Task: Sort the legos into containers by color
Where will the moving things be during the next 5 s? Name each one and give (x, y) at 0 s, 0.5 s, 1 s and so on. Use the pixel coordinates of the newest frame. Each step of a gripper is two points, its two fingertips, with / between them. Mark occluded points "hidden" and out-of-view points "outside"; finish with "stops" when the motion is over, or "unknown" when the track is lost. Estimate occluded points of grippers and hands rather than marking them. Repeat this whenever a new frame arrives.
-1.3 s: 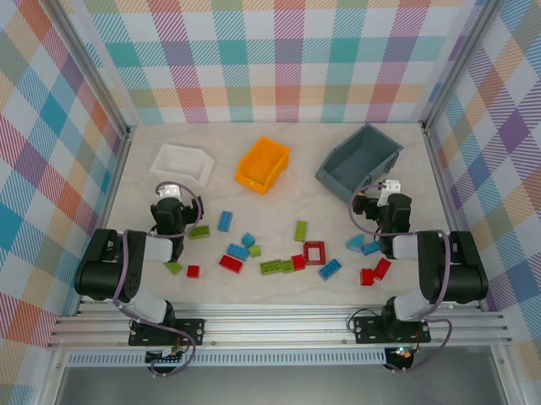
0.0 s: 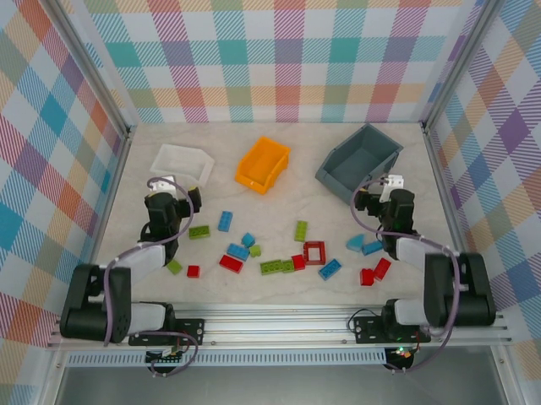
white plastic bin: (182, 165) (182, 165) (182, 165) (185, 165) (203, 163) (221, 161) (235, 161) (232, 167) stops
orange plastic bin: (263, 165) (263, 165) (263, 165) (264, 165) (267, 166) (270, 168) (273, 169) stops
gray plastic bin: (358, 163) (358, 163) (358, 163) (357, 163) (349, 164) (342, 165) (333, 165) (323, 164) (318, 163) stops
robot's left gripper: (162, 193)/(192, 189) (126, 147)/(156, 127) (162, 190)/(179, 171) (176, 183)/(182, 176) (185, 171)/(187, 170) (207, 151)/(209, 151) (224, 167)/(226, 167) (215, 173)/(217, 173) (214, 176)/(223, 174) (195, 157)/(223, 150) (260, 221)/(289, 227)
robot's right gripper: (362, 189)/(391, 190) (386, 131)/(409, 140) (350, 170)/(370, 183) (347, 168)/(367, 182) (371, 172)/(388, 183) (373, 169)/(377, 171) (347, 165)/(351, 166) (335, 160)/(338, 161) (331, 161)/(344, 162) (357, 158)/(377, 164) (381, 238)/(399, 253)

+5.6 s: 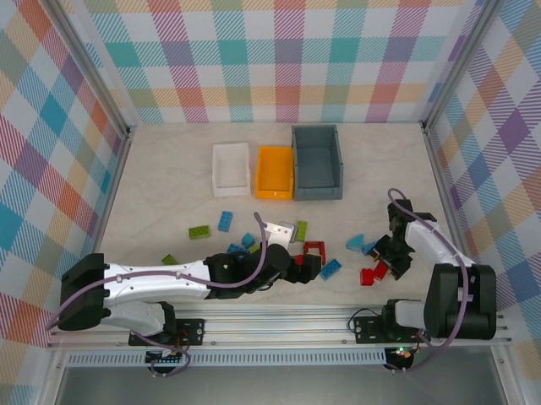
red rectangular brick: (382, 268) (356, 231) (331, 193) (315, 170) hidden hidden (313, 181) stops
green rectangular brick: (200, 232) hidden hidden hidden (200, 232) (199, 235) (199, 239) (209, 195) (221, 168) (223, 172) (222, 173)
robot's left gripper: (288, 247)/(317, 257) (289, 245)/(318, 254) (249, 213)/(280, 209) (215, 222)/(242, 213) (197, 223)/(221, 210) (191, 249)/(202, 223) (196, 248)/(199, 228) (200, 210)/(203, 202) (222, 165)/(230, 158) (221, 159)/(237, 149) (226, 205)/(245, 198)
robot's right gripper: (376, 260)/(390, 273) (375, 262)/(383, 268) (332, 184)/(341, 187) (310, 168)/(323, 171) (303, 157)/(322, 160) (255, 247)/(274, 233) (250, 250)/(267, 234) (253, 242)/(271, 228) (248, 204)/(270, 197) (272, 212)/(295, 208) (312, 230)/(332, 230)

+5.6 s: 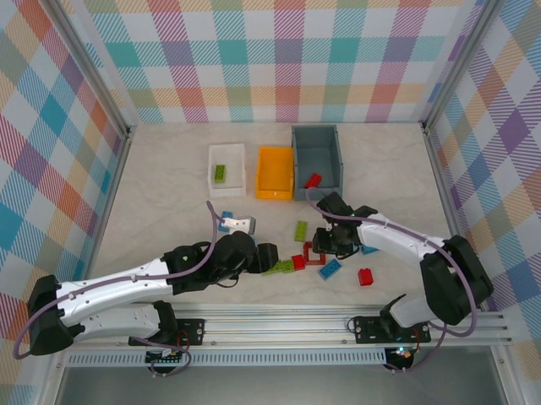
red window frame piece: (314, 253) (296, 212) (276, 171) (275, 166) (300, 147) (315, 153) (308, 166) stops
robot's left gripper: (256, 251)/(274, 251) (249, 246)/(268, 245) (228, 203)/(247, 198) (237, 201)/(255, 196) (241, 202)/(259, 197) (253, 203)/(270, 199) (253, 206)/(271, 202) (232, 217)/(250, 212) (222, 236)/(241, 230) (215, 229)/(236, 226) (220, 224)/(228, 223)
robot's right gripper: (318, 248)/(328, 249) (321, 241)/(324, 241) (280, 166)/(282, 166) (283, 166)/(285, 166) (300, 143)/(301, 143) (317, 153)/(319, 153) (311, 151)/(323, 153) (313, 143)/(330, 143) (308, 240)/(329, 238) (280, 253)/(303, 248) (274, 251)/(296, 247)

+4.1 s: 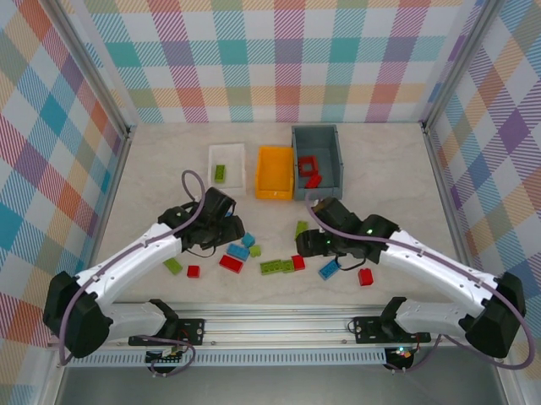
blue rectangular brick: (225, 221) (225, 221) (225, 221) (245, 199) hidden (276, 183) hidden hidden (271, 184) stops
small red brick: (365, 277) (365, 277) (365, 277) (365, 277) (365, 277) (365, 277) (365, 277) (364, 277) (363, 277) (350, 243) (336, 209)
robot's left gripper: (217, 237)/(237, 230) (216, 229)/(237, 227) (221, 224)/(229, 223) (263, 180)/(272, 180) (267, 181)/(281, 181) (266, 163)/(284, 161) (271, 197)/(286, 195) (293, 278)/(308, 284) (303, 267)/(318, 273) (302, 264)/(318, 269) (274, 222)/(290, 223)
robot's right gripper: (302, 245)/(323, 242) (278, 253)/(300, 248) (274, 249)/(295, 245) (285, 211)/(308, 209) (290, 206)/(313, 205) (313, 204)/(337, 205) (351, 220)/(370, 228) (354, 266)/(376, 277) (350, 268)/(370, 277) (353, 266)/(361, 270) (317, 177)/(326, 178)

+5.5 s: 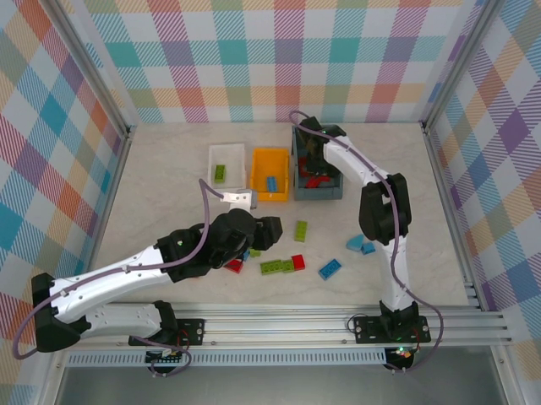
green rectangular brick: hidden hidden hidden (172, 264) (180, 242) (216, 184) (227, 175) (232, 179) stops
blue rectangular brick: (373, 247) hidden hidden hidden hidden (373, 247) (373, 247) (373, 247) (373, 247) (373, 247) (359, 232)
robot's left gripper: (261, 221)/(277, 220) (220, 228)/(235, 224) (171, 270)/(184, 257) (169, 268)/(178, 256) (176, 245)/(183, 239) (216, 176)/(223, 173) (225, 175)/(234, 172) (224, 165)/(234, 163) (238, 202)/(246, 201) (287, 256)/(297, 259) (300, 252)/(310, 254)
robot's right gripper: (319, 173)/(330, 173) (302, 153)/(319, 153) (244, 259)/(259, 247) (235, 263)/(249, 251) (242, 247)/(257, 238) (255, 203)/(271, 200) (255, 198)/(272, 197) (260, 201)/(277, 200) (297, 224)/(313, 226) (355, 228)/(372, 242) (369, 237)/(377, 249)

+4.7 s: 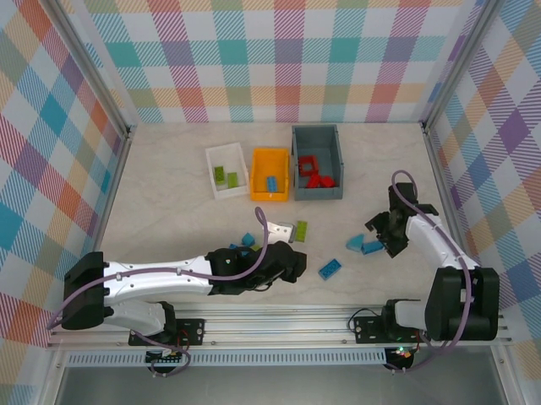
blue rectangular brick: (373, 247) (350, 221) (309, 195) (268, 177) (265, 179) (262, 181) (262, 181) (262, 181) hidden (262, 181) (262, 181)
green rectangular brick: (301, 231) (301, 231) (301, 231) (301, 231) (301, 231) (301, 231) hidden hidden hidden (227, 172) (231, 168)
robot's left gripper: (293, 255)/(303, 257) (301, 250)/(311, 253) (238, 213)/(250, 212) (218, 221)/(230, 219) (226, 227)/(238, 225) (238, 231)/(251, 229) (288, 230)/(306, 231) (298, 228)/(305, 229) (256, 191)/(263, 190) (227, 172)/(233, 170) (229, 164)/(235, 161)
robot's right gripper: (371, 231)/(385, 247) (371, 240)/(374, 244) (286, 177)/(291, 178) (265, 169)/(270, 169) (259, 163)/(271, 166) (269, 167)/(280, 169) (331, 223)/(349, 225) (346, 240)/(361, 242) (306, 245)/(319, 242) (253, 229)/(266, 225) (231, 211)/(244, 208)

